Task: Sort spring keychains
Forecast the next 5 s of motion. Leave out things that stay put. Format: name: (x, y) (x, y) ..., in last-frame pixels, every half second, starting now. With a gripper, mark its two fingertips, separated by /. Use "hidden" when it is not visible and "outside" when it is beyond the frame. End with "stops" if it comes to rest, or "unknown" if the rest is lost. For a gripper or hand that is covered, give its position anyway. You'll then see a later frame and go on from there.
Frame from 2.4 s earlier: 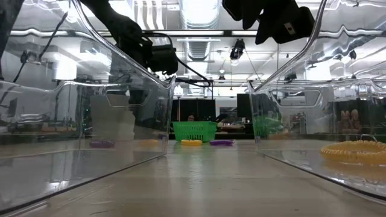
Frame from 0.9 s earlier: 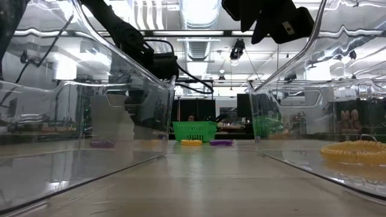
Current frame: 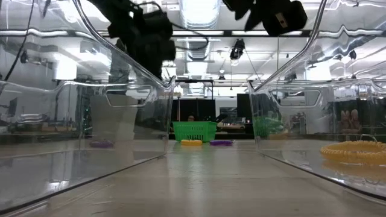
yellow spring keychain: (160, 98) (189, 48) (196, 22) (194, 13) (192, 4) hidden hidden hidden (333, 28) (364, 80) (364, 106)
robot's left gripper: (163, 93)/(163, 93) (184, 49)/(184, 49) (190, 25)/(190, 25) (187, 11)/(187, 11) outside outside (187, 5)/outside (186, 1)/outside (184, 4)/outside stops
robot's right gripper: (240, 19)/(246, 29) outside outside outside/(217, 10) outside/(205, 8) outside/(200, 1) outside outside (349, 21)/(350, 22) (362, 91)/(363, 92) (345, 83)/(363, 92)

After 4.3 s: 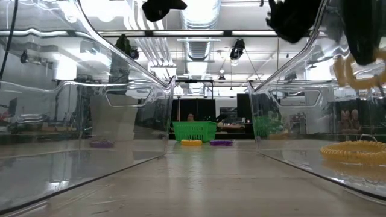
yellow spring keychain: (364, 70) (364, 95) (364, 121) (364, 136) stops
yellow spring keychain: (191, 143) (191, 143) (191, 143) (191, 143) (191, 143) (191, 143) (191, 143) (191, 143) (187, 142) (185, 136) (191, 104)
robot's left gripper: (183, 5)/outside (182, 6)/outside (180, 10)/outside (175, 55)/(178, 46) (175, 94)/(179, 88) (171, 131)/(177, 128) (180, 132)/(188, 128) (180, 141)/(188, 138) (178, 144)/(183, 143) (176, 139)/(176, 138) (184, 106)/(184, 106)
robot's right gripper: (369, 63)/(370, 64) (364, 103)/(372, 105) (302, 34)/(326, 56) (261, 21)/(282, 42) outside/(252, 15) outside/(247, 6) outside/(246, 7) outside/(245, 7) outside/(245, 7) outside/(244, 8) outside/(239, 14)

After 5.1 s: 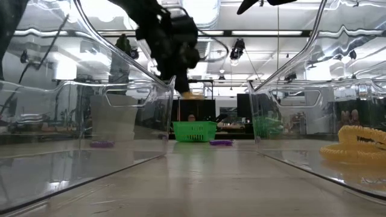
yellow spring keychain: (192, 96) (192, 47) (189, 11) (188, 5) (191, 8) (202, 1) hidden (325, 11) (354, 58) (368, 102) (369, 141)
robot's left gripper: (186, 95)/(186, 95) (186, 42)/(186, 42) (182, 15)/(182, 15) (182, 9)/(182, 9) (183, 13)/(184, 8) (182, 20)/(185, 4) (182, 20)/(186, 4) (182, 21)/(186, 6) stops
robot's right gripper: outside/(238, 14) (210, 4)/(226, 19) (196, 5)/(210, 19) (192, 4)/(199, 12) (195, 8)/(196, 9) outside outside outside (356, 48)/(357, 48) (374, 92)/(375, 92) (369, 55)/(379, 66)

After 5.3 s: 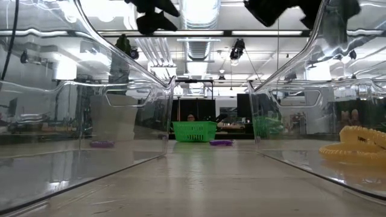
purple spring keychain: (102, 144) (102, 144) (102, 144) (102, 144) (102, 144) (102, 144) (102, 144) (103, 144) (112, 130) (116, 82) (103, 39)
robot's left gripper: (175, 28)/(177, 15) (150, 49)/(151, 39) (131, 76)/(133, 67) (104, 107)/(106, 104) (95, 126)/(95, 123) (101, 131)/(100, 127) (105, 140)/(103, 138) (104, 146)/(101, 146) (108, 140)/(108, 140) (120, 87)/(120, 87) (105, 31)/(105, 31)
robot's right gripper: (327, 27)/(340, 44) (232, 28)/(245, 43) (211, 56)/(224, 66) (211, 76)/(224, 83) (205, 73)/(217, 82) (200, 65)/(212, 74) (198, 62)/(209, 71) (195, 59)/(206, 69) stops

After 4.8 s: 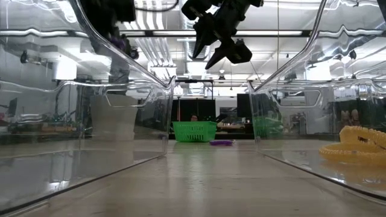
purple spring keychain: (113, 44) (86, 31) (62, 69) (64, 121) (79, 151) stops
purple spring keychain: (222, 143) (222, 143) (222, 143) (222, 143) (222, 143) (222, 143) (222, 143) (222, 143) (218, 138) (197, 82) (176, 11)
robot's left gripper: (116, 50)/(116, 50) (92, 15)/(92, 15) (74, 60)/(74, 60) (74, 107)/(71, 102) (106, 43)/(101, 21) outside outside outside outside (126, 1)/outside outside
robot's right gripper: (195, 58)/(205, 68) (195, 58)/(205, 68) (195, 58)/(205, 68) (200, 60)/(209, 69) (205, 65)/(214, 74) (205, 93)/(215, 99) (210, 133)/(219, 135) (211, 142)/(220, 144) (216, 143)/(216, 144) (196, 92)/(196, 92) outside

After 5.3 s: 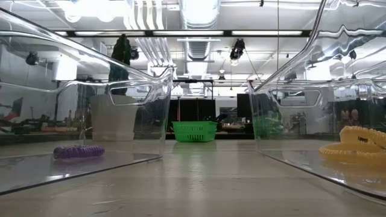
purple spring keychain: hidden hidden hidden hidden hidden (57, 80) (72, 129) (87, 145) stops
robot's left gripper: outside outside outside outside outside (60, 78)/(59, 77) (73, 77)/(68, 69) (47, 45)/(35, 27) outside outside outside

